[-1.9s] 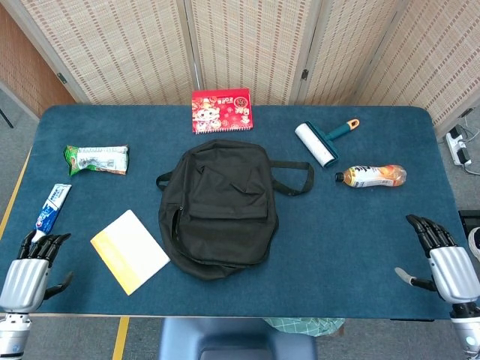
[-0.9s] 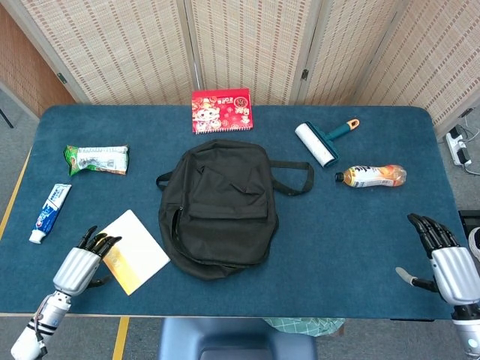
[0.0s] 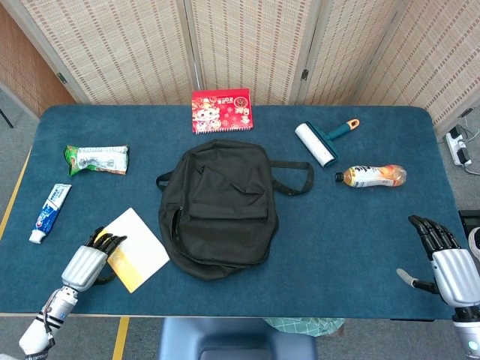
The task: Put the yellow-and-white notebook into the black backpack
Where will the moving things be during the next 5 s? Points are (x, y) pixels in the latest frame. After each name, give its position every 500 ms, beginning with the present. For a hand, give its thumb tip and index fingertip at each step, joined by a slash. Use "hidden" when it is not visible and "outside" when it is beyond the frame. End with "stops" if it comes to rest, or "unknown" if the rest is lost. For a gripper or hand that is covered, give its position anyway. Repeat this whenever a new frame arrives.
yellow-and-white notebook: (131, 250) (137, 246) (146, 243) (153, 240) (155, 237) (155, 237) (139, 242) (123, 244) (115, 243) stops
left robot hand: (117, 272)/(127, 237) (122, 268)/(132, 238) (131, 264)/(139, 242) (139, 259)/(145, 243) (142, 255)/(148, 245) (142, 255)/(145, 248) (127, 253)/(130, 247) (111, 252)/(114, 246) (101, 250)/(103, 245) stops
right robot hand: (397, 270)/(409, 217) (398, 270)/(411, 218) (400, 270)/(414, 218) (402, 270)/(416, 218) (403, 271)/(417, 218) (402, 270)/(417, 218) (393, 271)/(403, 218) (353, 275)/(351, 227) (297, 281)/(281, 241) (264, 265)/(248, 232) (251, 248)/(241, 227)

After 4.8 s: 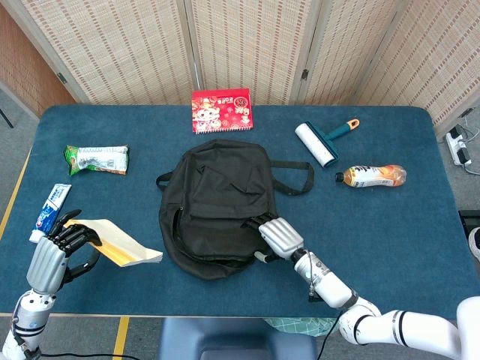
yellow-and-white notebook: (114, 243) (116, 241) (146, 251) (179, 257) (209, 253) (209, 250) (200, 224) (203, 236) (200, 223) (200, 215) (199, 213)
black backpack: (220, 209) (220, 210) (219, 209) (217, 208) (214, 205) (212, 205) stops
left robot hand: (99, 250)/(101, 245) (101, 248)/(103, 243) (125, 258)/(129, 252) (159, 260)/(163, 255) (193, 253)/(197, 247) (200, 253)/(203, 247) (190, 229)/(193, 223) (205, 247)/(209, 239) (213, 234)/(216, 224) (211, 227)/(213, 213) (211, 221)/(212, 206)
right robot hand: (255, 254)/(241, 226) (245, 240)/(239, 228) (236, 204)/(232, 194) (222, 184)/(220, 176) (206, 181)/(204, 172) (203, 184)/(200, 175) (201, 187)/(199, 178) (199, 191)/(197, 181) (200, 194)/(197, 184) stops

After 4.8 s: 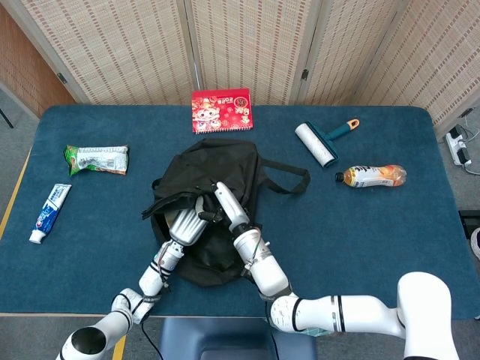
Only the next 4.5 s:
yellow-and-white notebook: (199, 213) (199, 213) (200, 215) (201, 217) (203, 222) (205, 227) stops
left robot hand: (210, 222)/(211, 208) (213, 220)/(213, 204) (212, 223)/(211, 202) (208, 227)/(208, 200) (195, 242)/(200, 204) (181, 254)/(183, 212) (143, 251)/(141, 216) (110, 247)/(109, 216) (97, 245)/(94, 211) (67, 256)/(57, 215)
right robot hand: (200, 197)/(197, 187) (204, 196)/(200, 187) (206, 194)/(202, 185) (208, 192)/(205, 182) (210, 190)/(207, 180) (214, 188)/(212, 179) (217, 193)/(215, 183) (205, 232)/(222, 192) (257, 233)/(264, 189) (348, 241)/(352, 193)

